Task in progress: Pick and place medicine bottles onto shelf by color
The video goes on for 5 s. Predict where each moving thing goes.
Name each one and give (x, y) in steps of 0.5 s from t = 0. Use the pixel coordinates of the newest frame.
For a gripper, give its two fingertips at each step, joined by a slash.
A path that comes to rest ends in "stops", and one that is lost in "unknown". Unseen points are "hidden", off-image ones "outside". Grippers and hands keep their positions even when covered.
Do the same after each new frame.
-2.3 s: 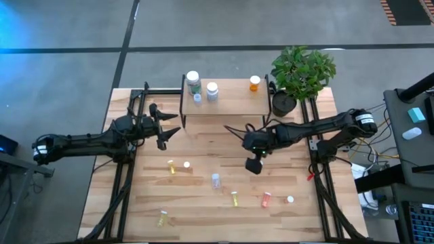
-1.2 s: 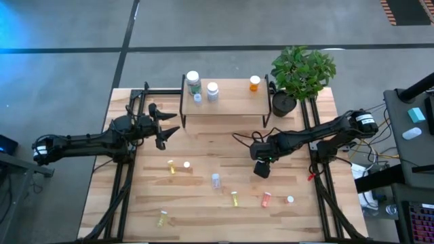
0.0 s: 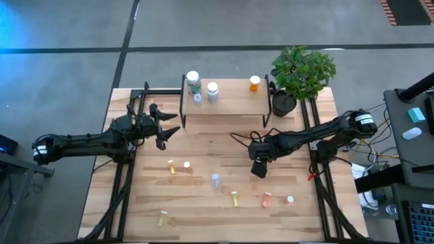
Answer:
small clear bottle with white cap: hidden hidden hidden hidden hidden hidden (243, 147) (237, 134) hidden hidden hidden
robot's right gripper: (255, 165)/(259, 156) (256, 164)/(259, 157) (256, 164)/(259, 158) (257, 165)/(259, 159) (257, 165)/(259, 159) (257, 164)/(259, 160) (249, 160)/(251, 155) (233, 127)/(234, 121) (227, 95)/(229, 91) (226, 83)/(228, 78) (226, 85)/(228, 81)

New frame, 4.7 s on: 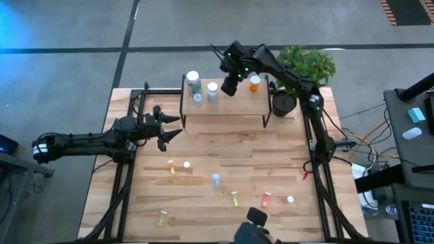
small orange bottle with white cap: (187, 166) (187, 166) (187, 166) (187, 166) (187, 166) (187, 166) (187, 166) (187, 166) (187, 166) (189, 165) (194, 150)
robot's left gripper: (180, 119)/(182, 129) (181, 119)/(182, 130) (181, 120)/(182, 131) (181, 120)/(182, 131) (181, 121)/(182, 131) (181, 130)/(181, 141) (187, 158)/(185, 168) (188, 160)/(188, 170) (187, 162)/(186, 168) (188, 162)/(187, 167) (195, 149)/(194, 155)
robot's right gripper: (226, 85)/(228, 81) (226, 84)/(229, 80) (225, 82)/(228, 77) (230, 74)/(234, 69) (227, 111)/(228, 104) (227, 142)/(227, 135) (236, 140)/(236, 133) stops

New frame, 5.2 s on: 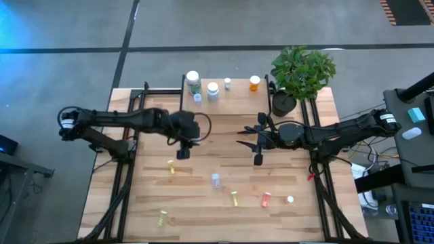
small orange bottle with white cap: (196, 140) (204, 119) (205, 119) (206, 119) (207, 119) (207, 118) (215, 111) (224, 101) (228, 95) stops
robot's left gripper: (199, 139)/(199, 144) (205, 116)/(205, 122) (207, 113)/(207, 119) (207, 116)/(207, 121) (207, 116)/(207, 122) (205, 111)/(206, 119) (190, 102)/(191, 112) (183, 105)/(185, 115) stops
robot's right gripper: (236, 140)/(237, 134) (237, 131)/(239, 125) (224, 126)/(226, 118) (209, 122)/(211, 114) (208, 122)/(209, 118) (208, 122)/(209, 118) (213, 115)/(214, 111) (223, 103)/(226, 99) (226, 95)/(229, 93) stops

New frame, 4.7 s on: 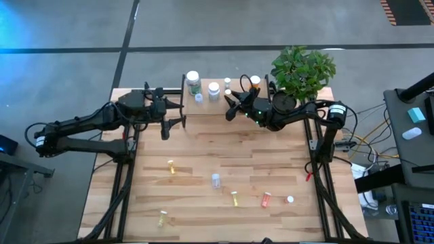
small yellow bottle with white cap: (172, 167) (172, 167) (172, 167) (172, 167) (172, 167) (172, 167) (173, 167) (175, 169) (176, 170) (178, 171) (188, 169)
robot's left gripper: (184, 107)/(186, 117) (183, 109)/(185, 119) (180, 115)/(182, 124) (174, 138)/(175, 145) (171, 151)/(173, 158) (163, 160)/(169, 163) (167, 161)/(174, 163) (171, 166)/(178, 167) (170, 166)/(177, 168) (173, 166)/(178, 167) (186, 156)/(189, 159)
robot's right gripper: (225, 95)/(229, 91) (226, 96)/(232, 91) (224, 106)/(230, 98) (221, 125)/(224, 114) stops

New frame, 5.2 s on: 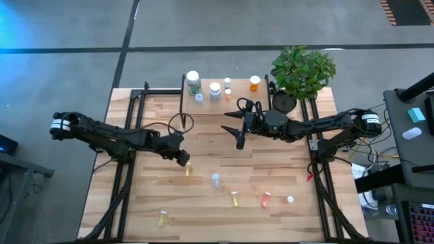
small yellow bottle with white cap: (187, 169) (188, 169) (190, 171) (193, 171) (193, 171) (191, 171) (196, 143) (193, 117) (186, 101) stops
robot's left gripper: (185, 156)/(189, 159) (181, 155)/(186, 158) (178, 162)/(184, 165) (184, 166)/(190, 170) (190, 167)/(196, 171) (190, 168)/(194, 171) (196, 151)/(199, 153) (200, 107)/(204, 111) (186, 98)/(190, 100) (187, 97)/(191, 99) (189, 96)/(193, 98)

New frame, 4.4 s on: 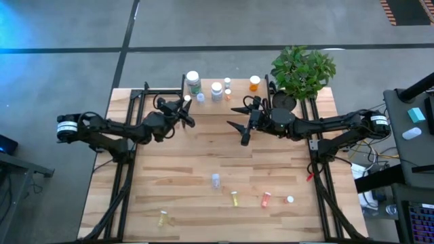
robot's left gripper: (187, 98)/(191, 100) (189, 96)/(193, 98) (189, 96)/(193, 98) (188, 95)/(193, 98) (187, 94)/(192, 97) (184, 94)/(189, 97) (191, 110)/(193, 116) (189, 133)/(190, 139) (188, 142)/(189, 148) (188, 152)/(187, 158) (189, 153)/(188, 159)
robot's right gripper: (227, 120)/(231, 110) (227, 121)/(231, 110) (227, 121)/(231, 110) (227, 121)/(231, 110) (227, 121)/(231, 110) (227, 121)/(231, 110) (227, 121)/(230, 111) (223, 128)/(226, 119) stops

